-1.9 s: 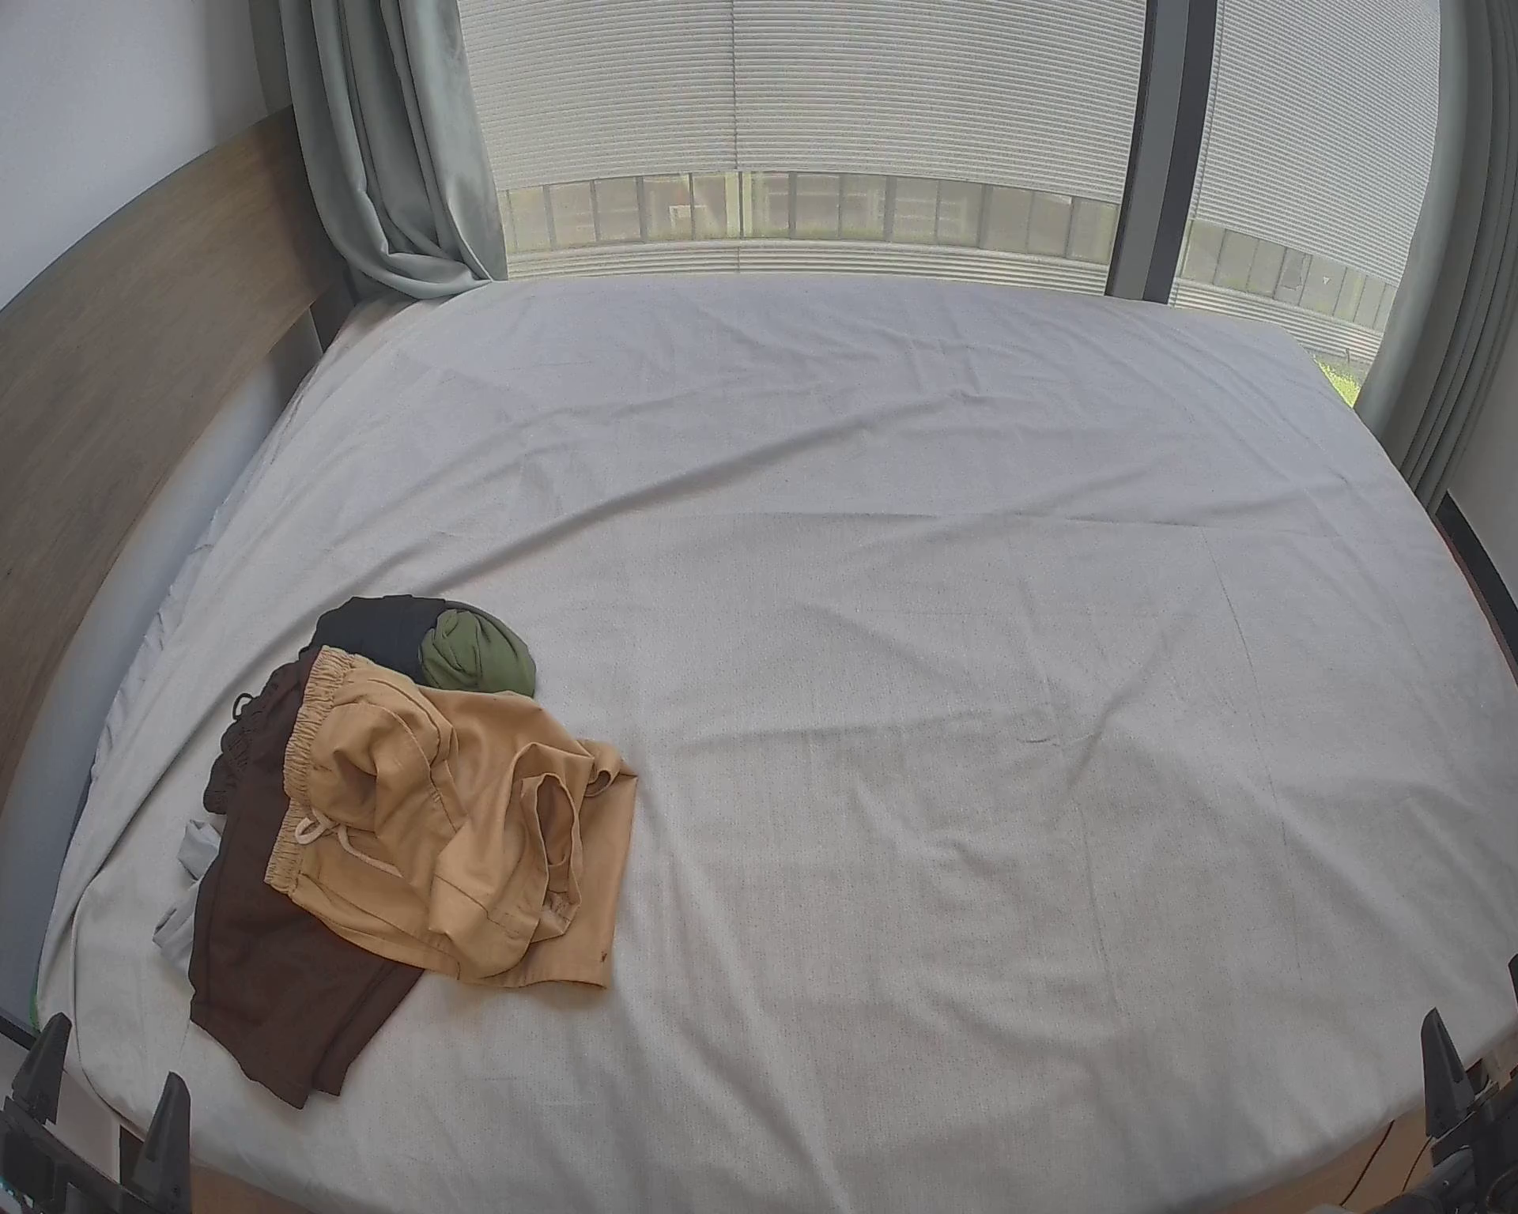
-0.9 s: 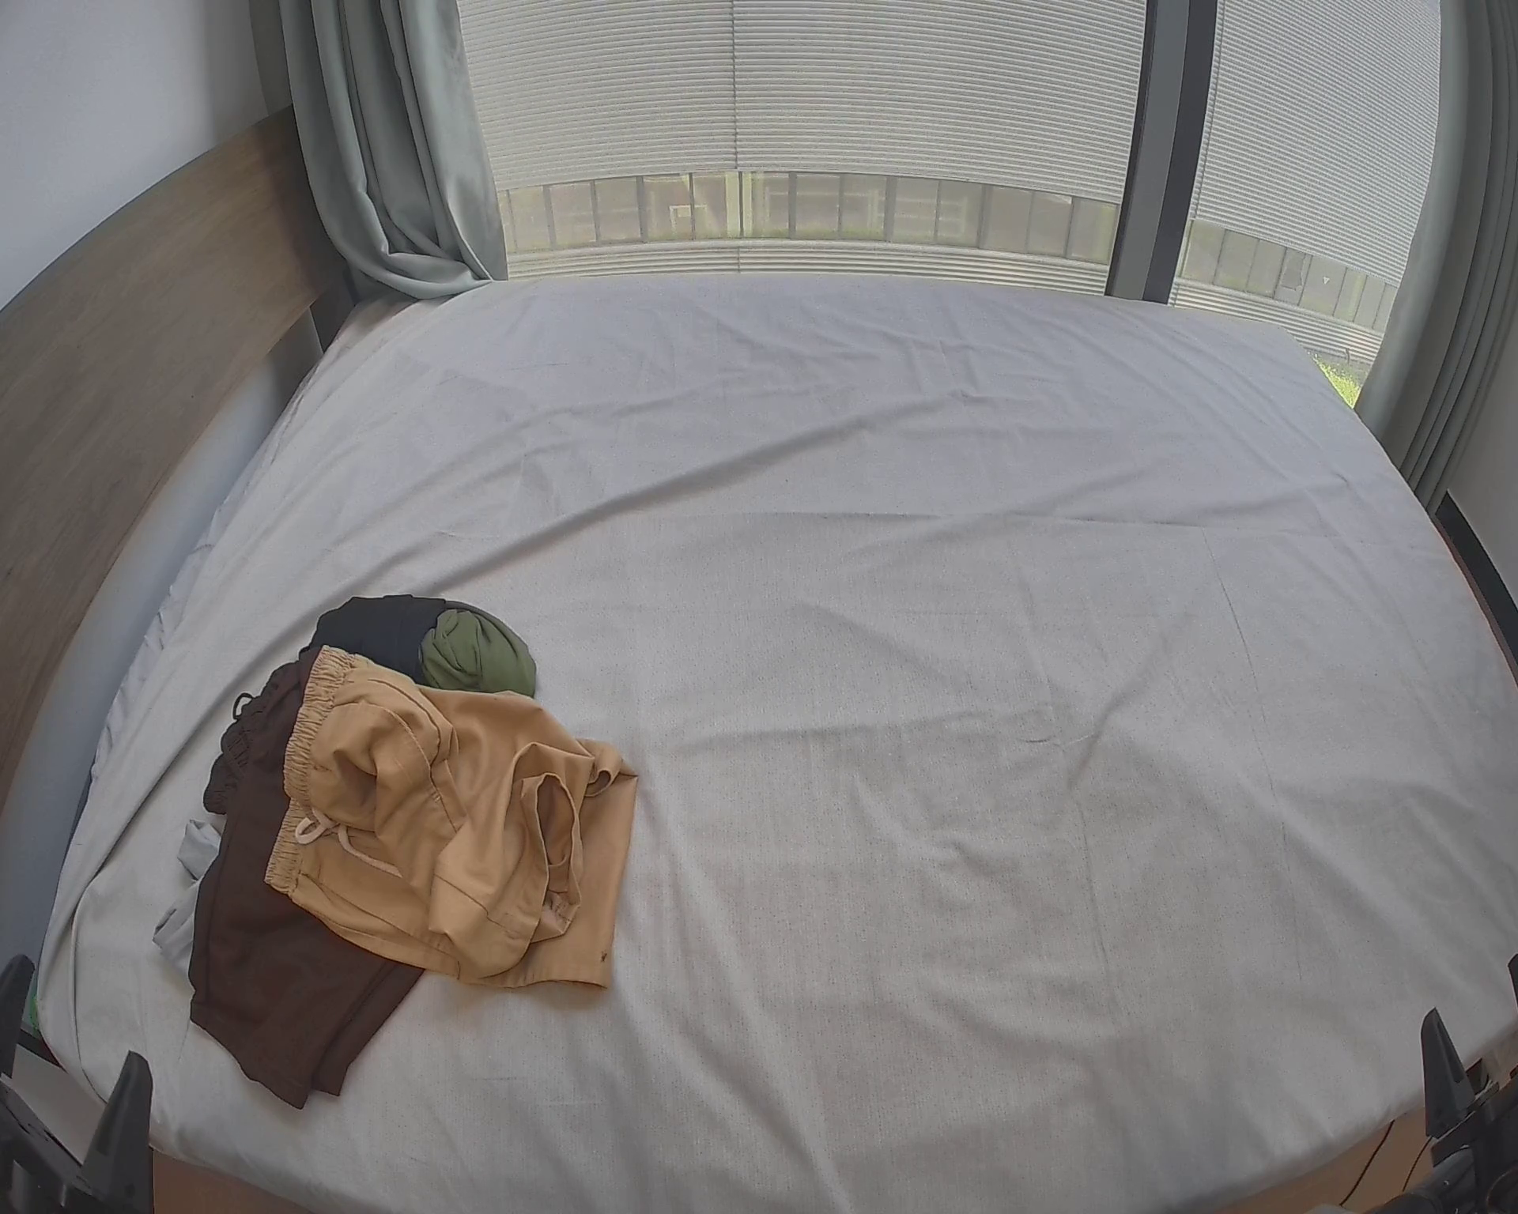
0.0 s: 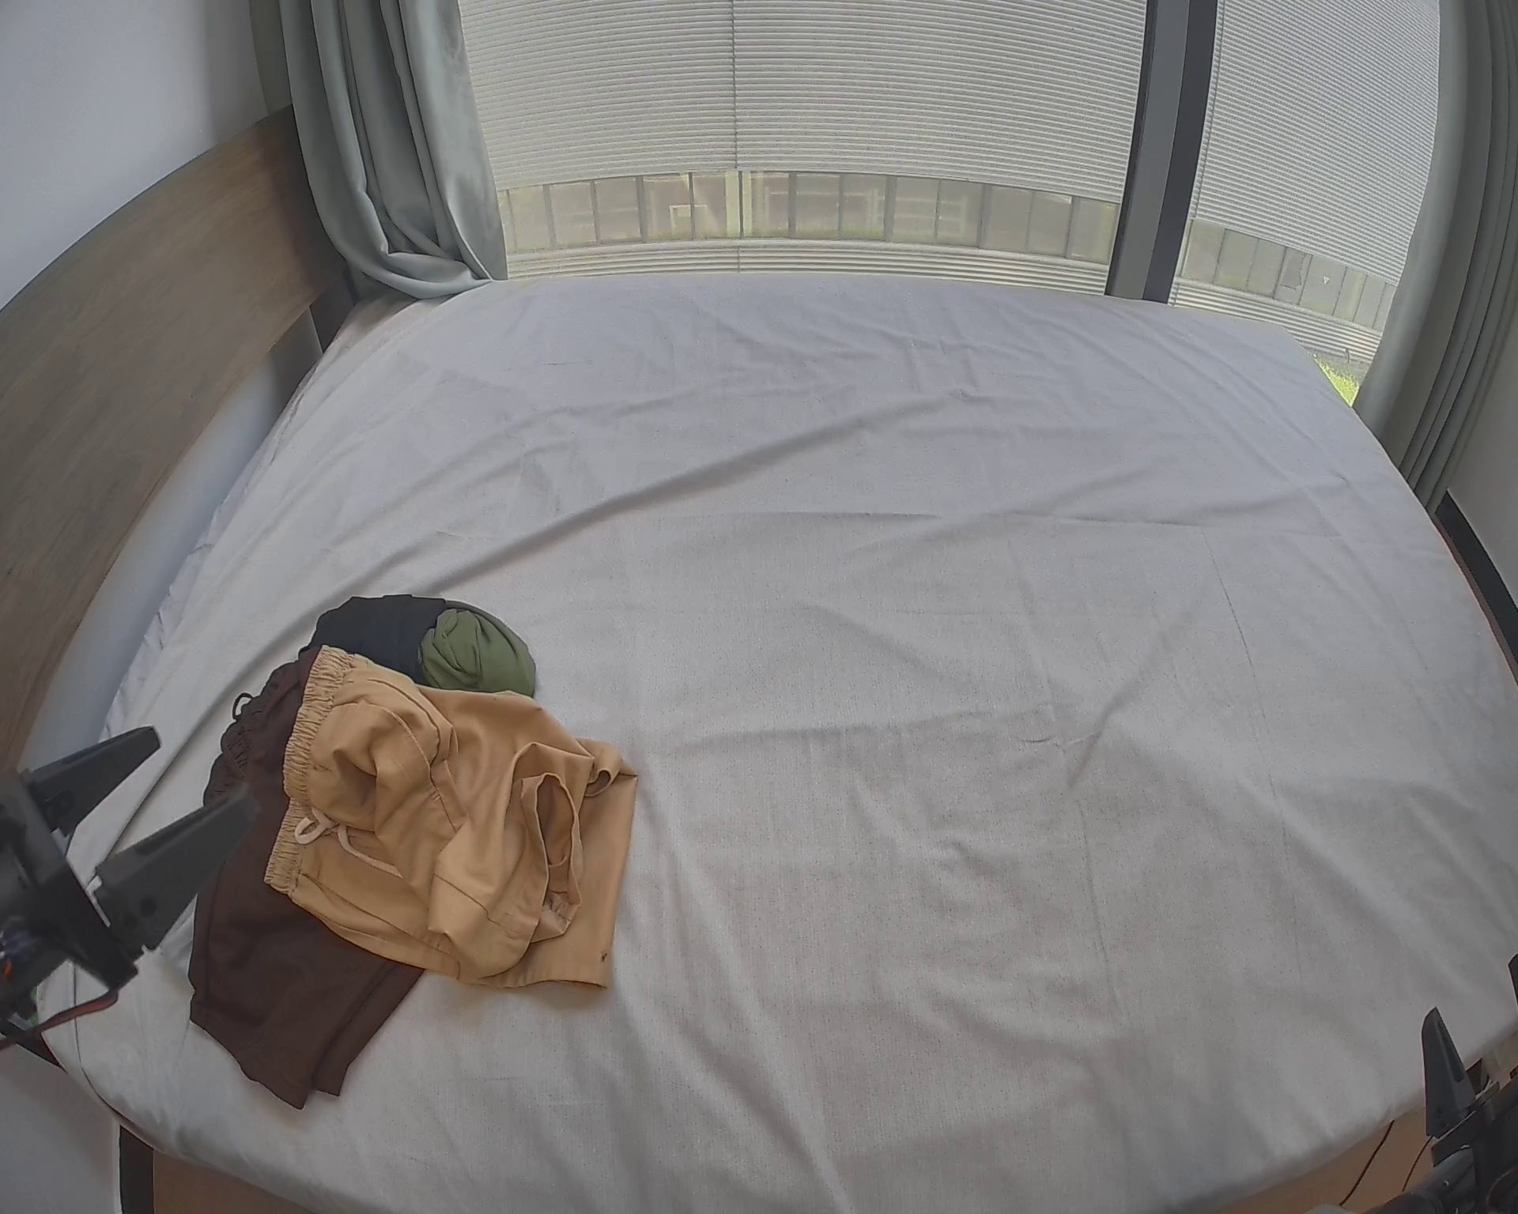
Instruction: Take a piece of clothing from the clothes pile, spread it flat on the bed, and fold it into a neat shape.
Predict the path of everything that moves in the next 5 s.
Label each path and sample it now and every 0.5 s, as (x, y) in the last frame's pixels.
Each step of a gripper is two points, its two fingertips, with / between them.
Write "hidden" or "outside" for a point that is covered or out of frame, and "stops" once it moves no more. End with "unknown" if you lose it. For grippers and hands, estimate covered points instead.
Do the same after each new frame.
robot's left gripper: (168, 724)/(255, 780) (307, 686)/(393, 700) (341, 712)/(420, 716) (315, 706)/(371, 702) (297, 690)/(346, 675) (285, 689)/(332, 670) (326, 697)/(373, 679) (364, 710)/(414, 695) (366, 718)/(416, 704) (390, 718)/(401, 715) (412, 716)/(415, 715)

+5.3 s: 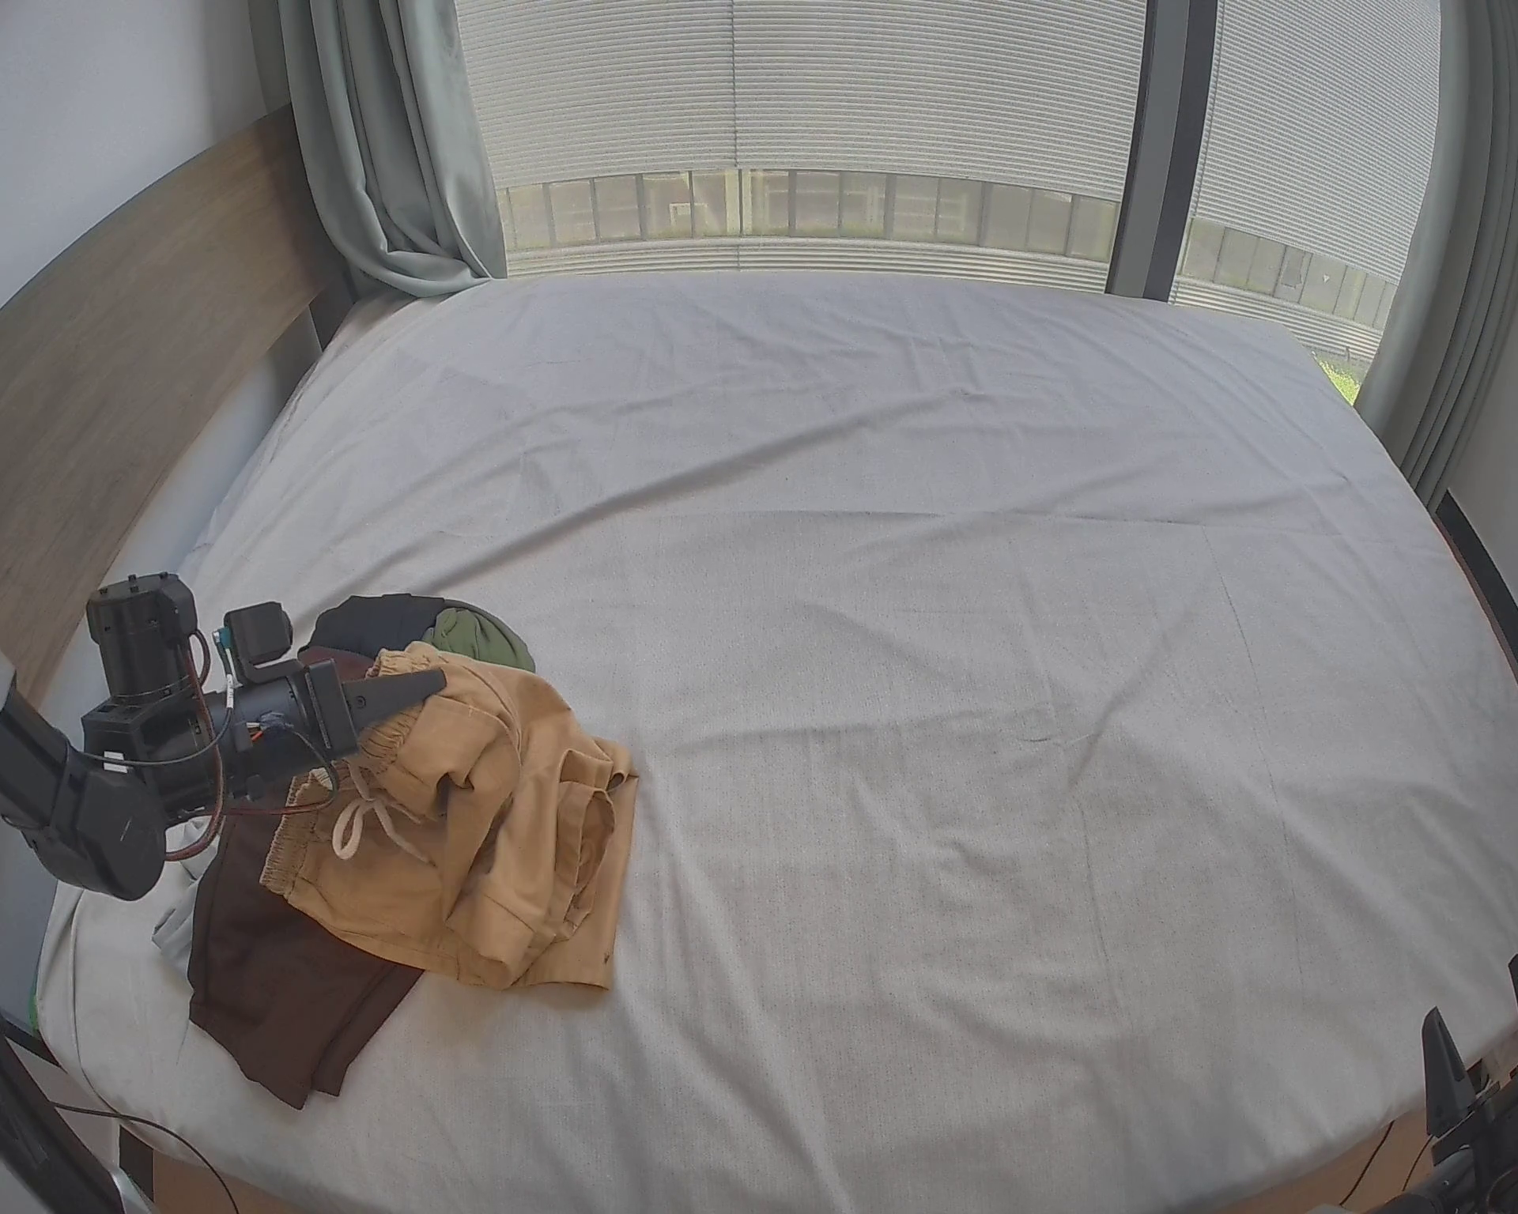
tan drawstring shorts: (460, 823) (481, 820) (501, 816) (573, 790) (639, 758) (725, 733) (823, 721) (933, 728) (1037, 746) (975, 760) (882, 799)
robot's left gripper: (433, 672)/(436, 671) (440, 639)/(442, 639) (495, 596)/(497, 594) (540, 495)/(542, 489) (595, 464)/(597, 458) (700, 424)/(703, 418) (856, 387)/(860, 380) (1071, 348)/(1075, 339) (1206, 331)/(1209, 322) (975, 451)/(978, 443) (687, 628)/(689, 625)

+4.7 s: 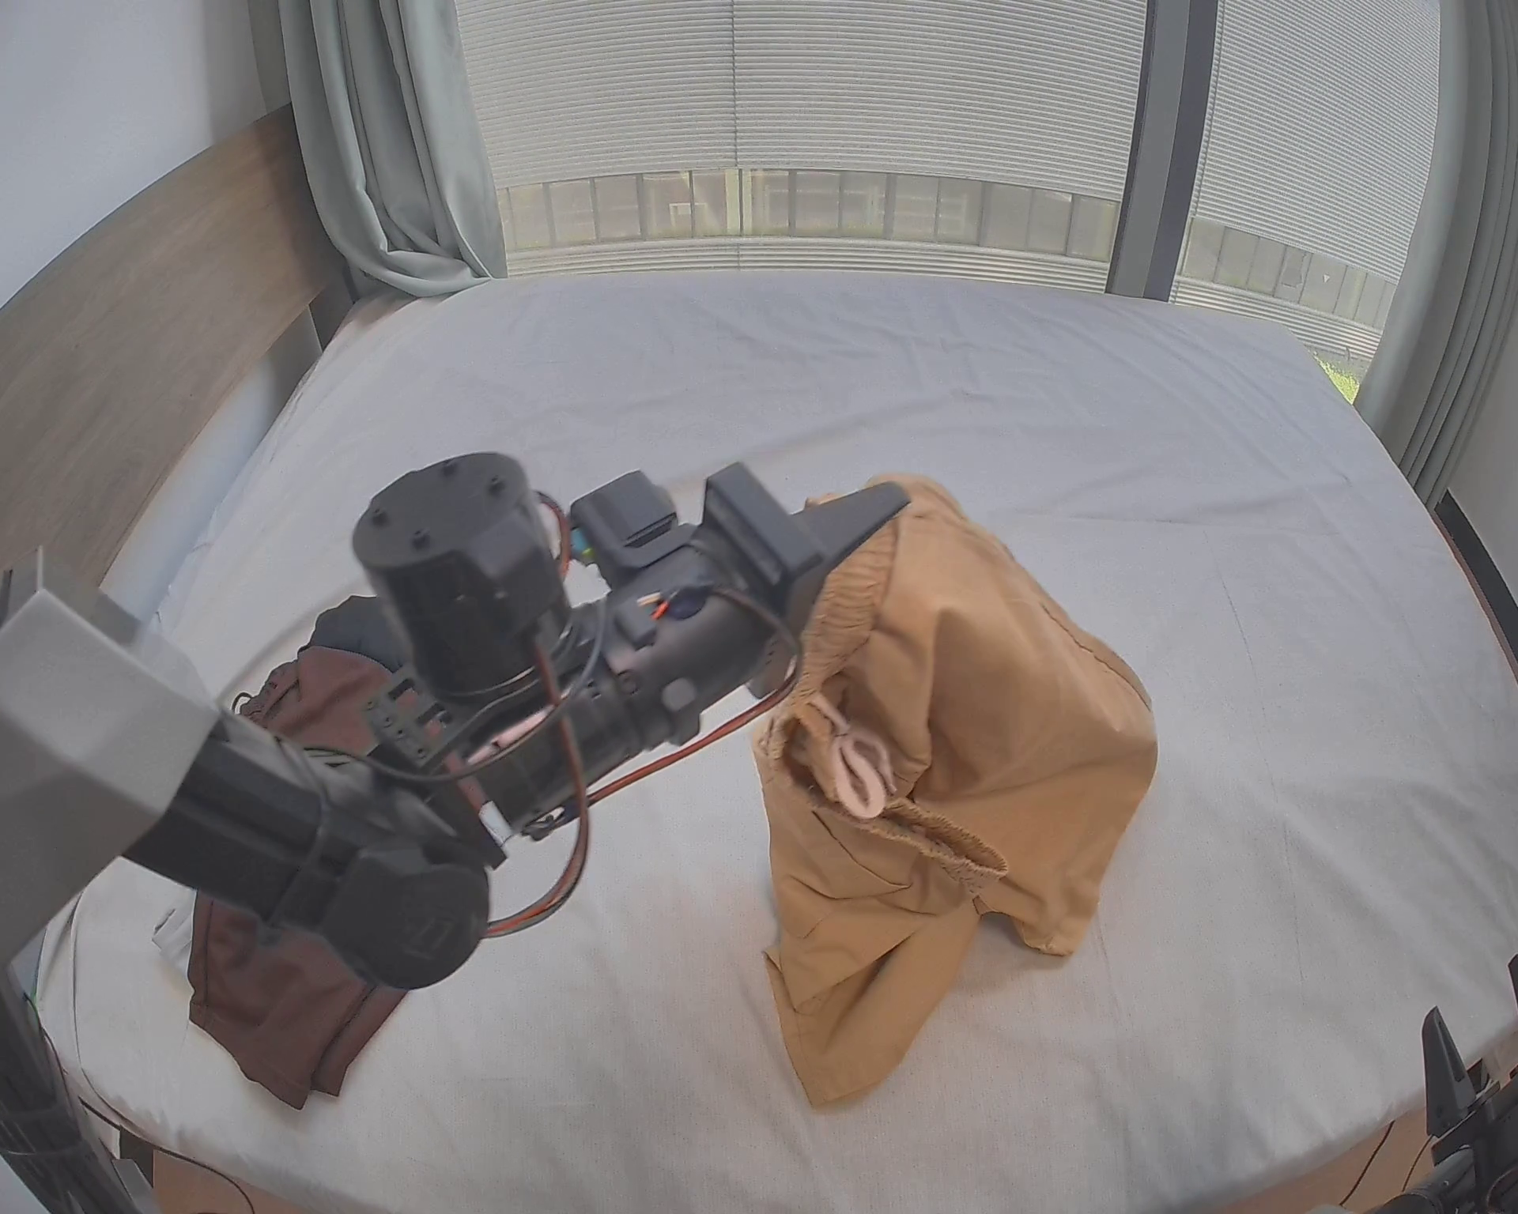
tan drawstring shorts: (934, 766) (847, 820) (795, 863) (797, 887) stops
robot's left gripper: (866, 515)/(870, 508) (589, 669)/(591, 666) (520, 757)/(523, 760) (523, 837)/(526, 841) (510, 817)/(514, 821) (518, 815)/(521, 819) (520, 796)/(524, 800) (521, 789)/(525, 793) (520, 792)/(524, 796) stops
robot's right gripper: (1438, 1004)/(1516, 955) (1439, 1004)/(1516, 955) (1439, 1004)/(1516, 955) (1439, 1004)/(1516, 955) (1438, 1005)/(1516, 955) outside outside (1366, 519)/(1386, 528) (1188, 683)/(1238, 684) (1113, 740)/(1172, 747) (1060, 758)/(1114, 789)

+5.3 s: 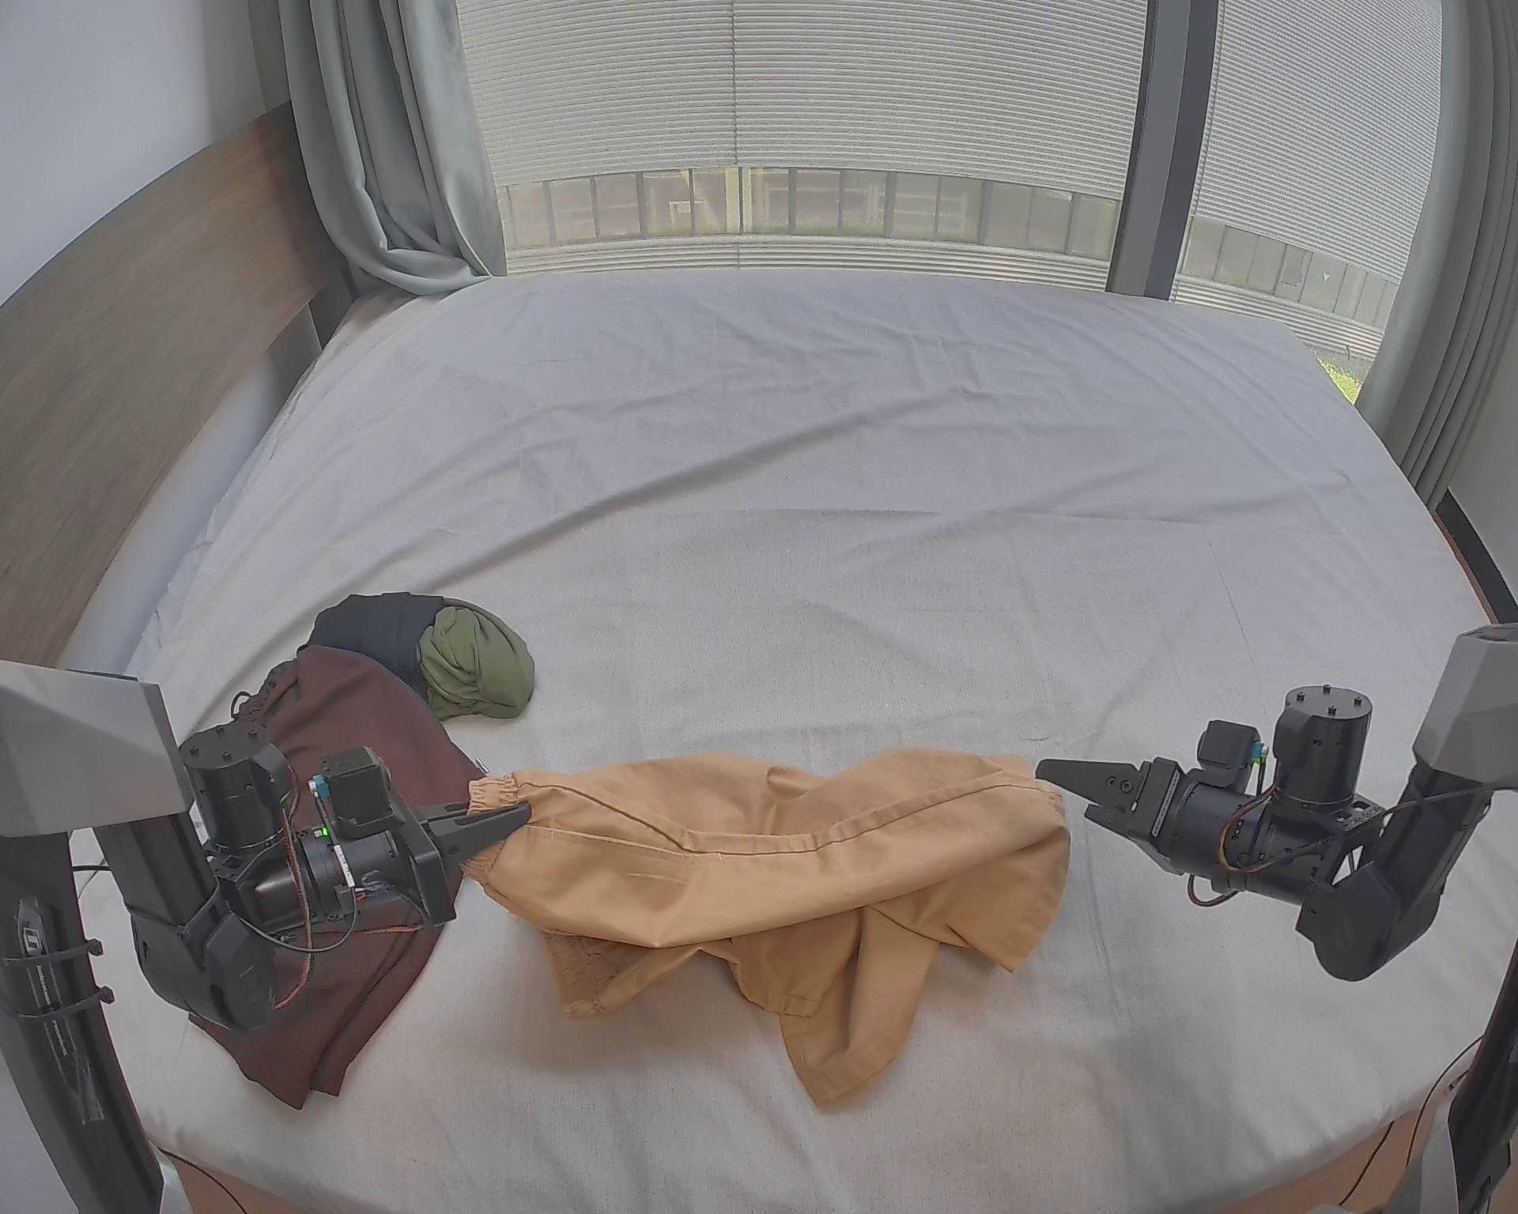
robot's right gripper: (1042, 766)/(1089, 808) (1031, 777)/(1069, 826) (1032, 799)/(1059, 835) (1059, 803)/(1060, 806) (1028, 908)/(1030, 908) (985, 946)/(1017, 946) (992, 890)/(1035, 895) (996, 867)/(1039, 877) (980, 877)/(1022, 883) (964, 852)/(1006, 854) (981, 839)/(995, 839)

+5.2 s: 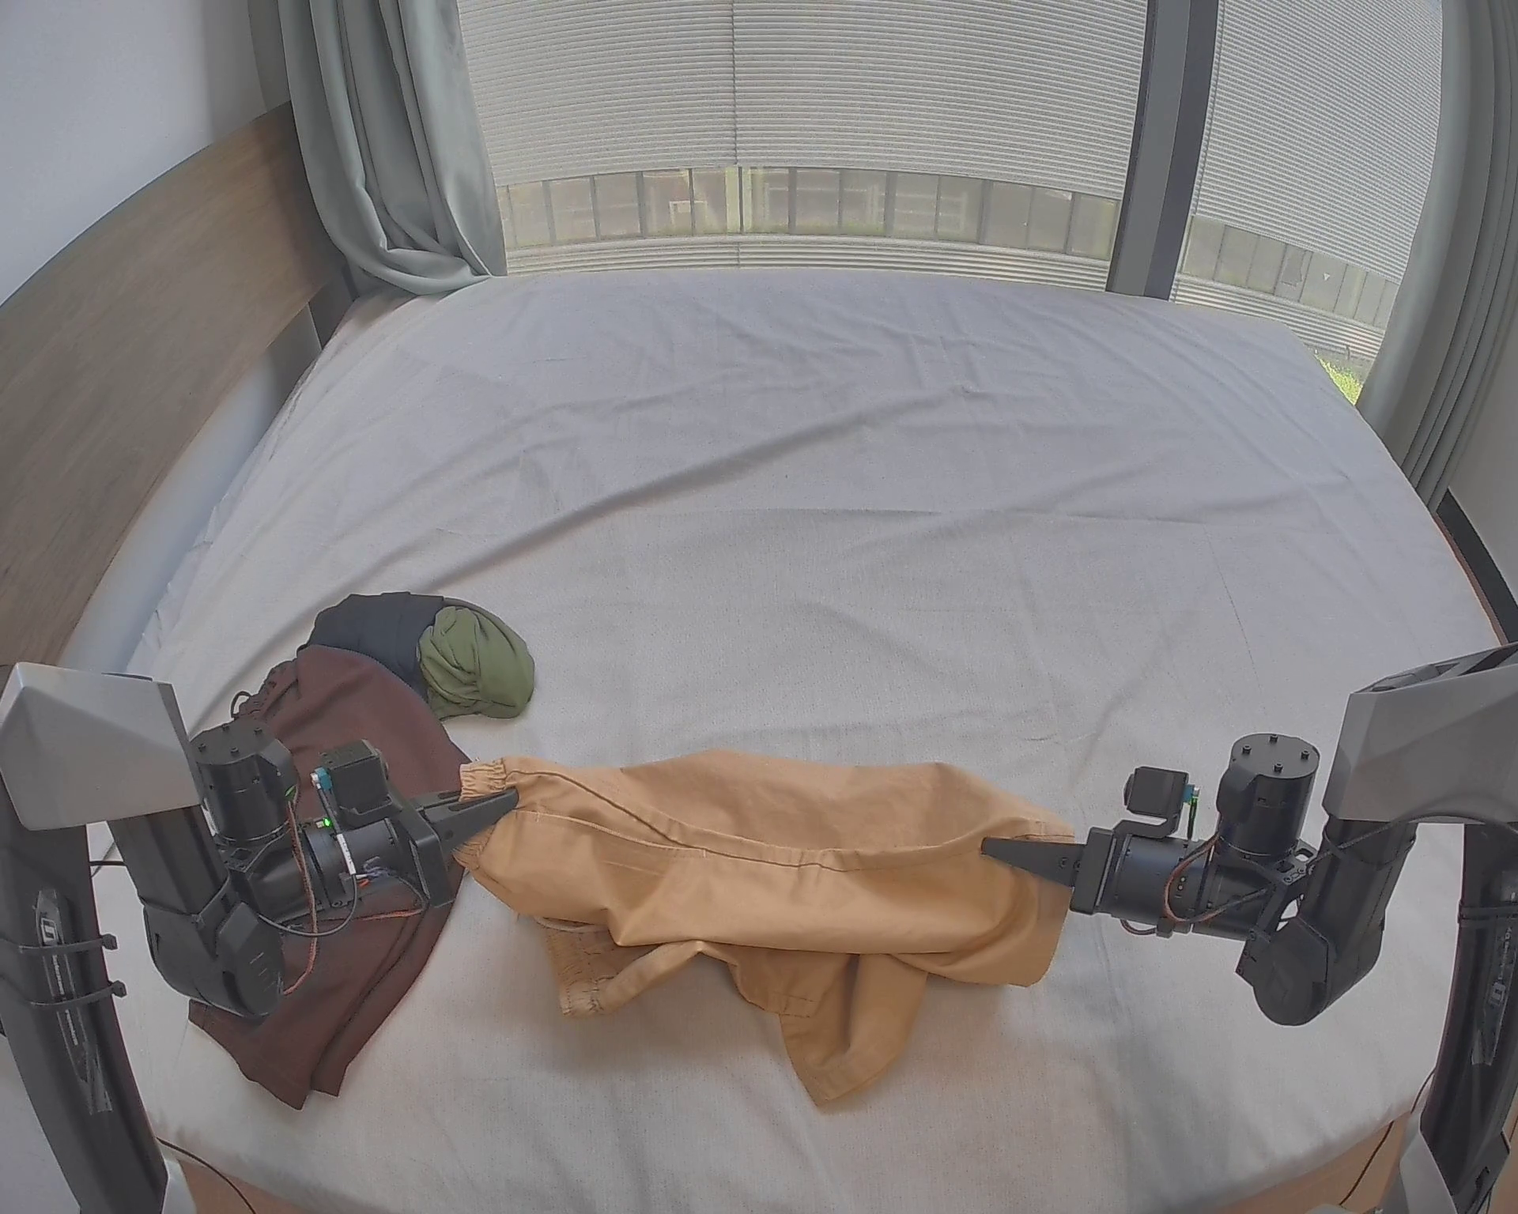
tan drawstring shorts: (780, 887) (773, 862) (765, 838) (759, 815) (761, 800) (768, 778) (773, 762) (771, 757) (769, 752) (763, 750) (748, 734)
robot's left gripper: (509, 790)/(513, 793) (502, 752)/(506, 755) (467, 668)/(471, 671) (453, 641)/(456, 643) (445, 619)/(449, 621) (432, 598)/(436, 600) (420, 587)/(424, 588) (420, 589)/(424, 590) (425, 582)/(427, 582) (415, 584)/(418, 585) (415, 539)/(418, 538)
robot's right gripper: (988, 838)/(990, 838) (1013, 802)/(1016, 802) (1041, 758)/(1044, 757) (1073, 695)/(1075, 694) (1094, 659)/(1095, 658) (1133, 602)/(1135, 601) (1165, 571)/(1166, 571) (1173, 564)/(1174, 563) (1162, 546)/(1163, 546) (1158, 559)/(1160, 559) (1140, 548)/(1142, 548)

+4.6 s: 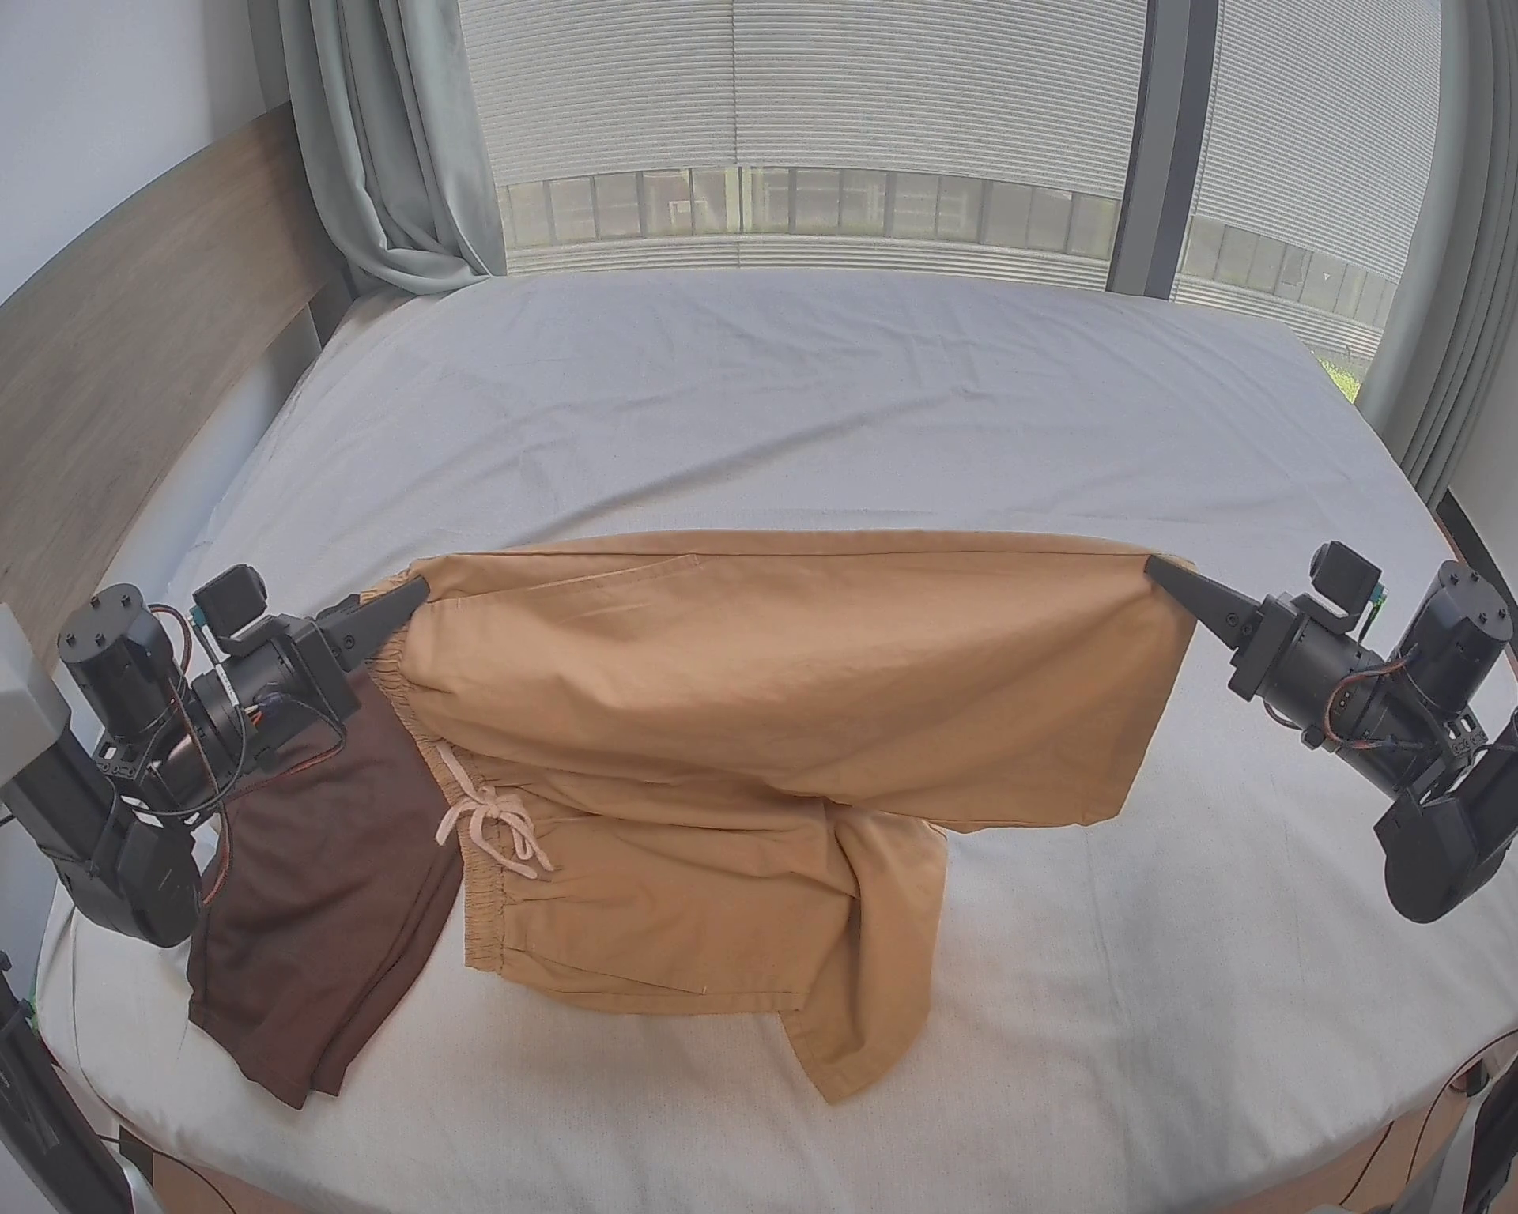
tan drawstring shorts: (761, 749) (745, 730) (738, 735) (735, 747) (733, 749) (734, 749) (732, 755) (725, 770) (719, 783) stops
robot's left gripper: (414, 580)/(417, 580) (420, 543)/(423, 542) (446, 538)/(450, 537) (466, 540)/(469, 538) (475, 542)/(478, 541) (482, 537)/(484, 535) (485, 535)/(491, 532) (486, 552)/(532, 522) (474, 579)/(525, 542) (430, 619)/(487, 584) (420, 678)/(480, 661)
robot's right gripper: (1156, 557)/(1158, 557) (1132, 545)/(1134, 545) (1093, 551)/(1095, 551) (1066, 555)/(1068, 556) (1046, 556)/(1048, 556) (1039, 560)/(1041, 561) (1037, 562)/(1039, 562) (1019, 554)/(1061, 560) (1000, 626)/(1052, 622) (978, 682)/(1036, 667) (984, 767)/(1043, 750)

